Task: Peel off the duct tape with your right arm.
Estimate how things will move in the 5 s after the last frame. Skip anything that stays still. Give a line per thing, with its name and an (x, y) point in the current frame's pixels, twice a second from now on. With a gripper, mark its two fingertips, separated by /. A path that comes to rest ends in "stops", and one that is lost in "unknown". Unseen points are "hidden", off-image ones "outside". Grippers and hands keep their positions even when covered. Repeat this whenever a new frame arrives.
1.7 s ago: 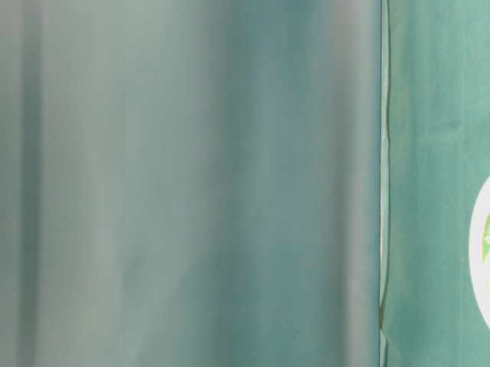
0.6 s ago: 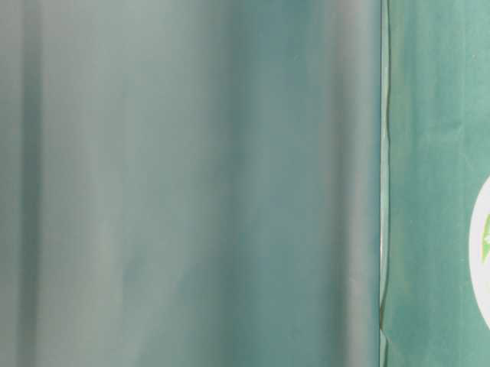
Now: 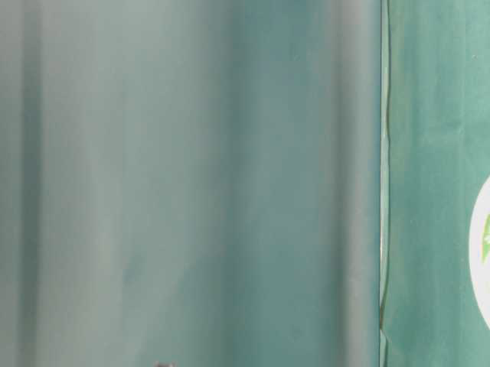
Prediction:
white duct tape roll: (482, 252) (482, 252) (482, 252) (482, 252) (482, 252) (482, 252) (482, 252) (482, 252) (482, 252) (479, 255) (447, 264)
left gripper: (159, 364)/(173, 365) (217, 307)/(229, 324) (275, 250)/(286, 283) (340, 252)/(364, 287) (405, 254)/(442, 292) (444, 255)/(488, 294) outside outside outside outside outside

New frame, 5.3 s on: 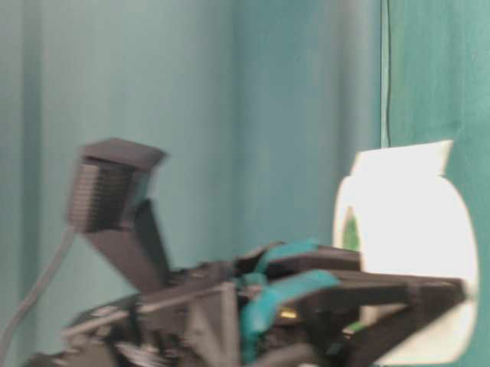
white duct tape roll: (406, 264) (291, 258) (218, 243) (225, 238) (229, 237) (247, 240) (247, 242) stops
left gripper: (429, 268)/(465, 291) (303, 262)/(334, 284) (237, 248)/(260, 267) (245, 241)/(266, 263) (249, 240)/(270, 261) (266, 242)/(288, 263) (266, 245)/(288, 265) (266, 247)/(288, 268) (266, 249)/(289, 270) (269, 248)/(291, 268) (269, 245)/(292, 265)
right gripper: outside outside outside outside (223, 72)/(222, 94) (230, 116)/(227, 133) (234, 131)/(232, 140) (238, 146)/(236, 148) (242, 158)/(241, 154) stops

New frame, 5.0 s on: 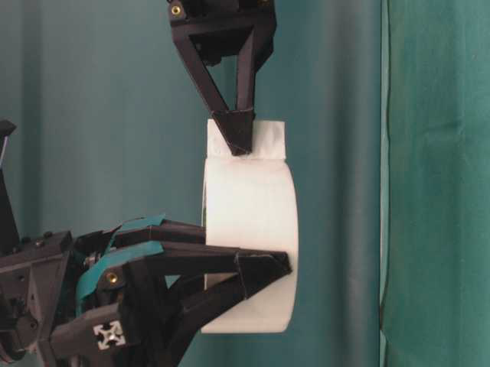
white duct tape roll: (250, 243) (254, 243) (262, 244) (281, 242) (289, 234) (230, 208) (153, 187) (56, 179) (9, 188) (0, 207) (1, 212)
left gripper: (269, 245)/(292, 265) (275, 242)/(298, 262) (283, 239)/(308, 258) (302, 235)/(332, 252) (312, 234)/(347, 250) (264, 228)/(308, 245) (230, 219)/(280, 236) outside outside outside outside
right gripper: (242, 154)/(241, 151) (244, 154)/(243, 150) (246, 153)/(245, 149) (254, 149)/(253, 146) (258, 146)/(257, 143) (260, 143)/(259, 140) (270, 145)/(269, 142) (294, 152)/(292, 149) (322, 151)/(320, 148) (349, 146)/(347, 143) (346, 144)/(344, 140)

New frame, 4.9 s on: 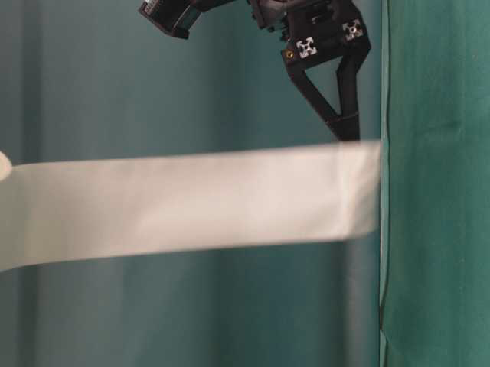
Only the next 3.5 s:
white duct tape roll: (0, 210) (4, 220) (16, 224) (17, 221) (18, 220) (14, 221) (12, 223) (11, 223)
right gripper: (352, 144)/(350, 141) (315, 142)/(313, 139) (318, 143)/(315, 141) (328, 139)/(321, 140) (354, 138)/(332, 145) (369, 168)/(341, 162) (373, 192)/(350, 180) (364, 200)/(355, 191)

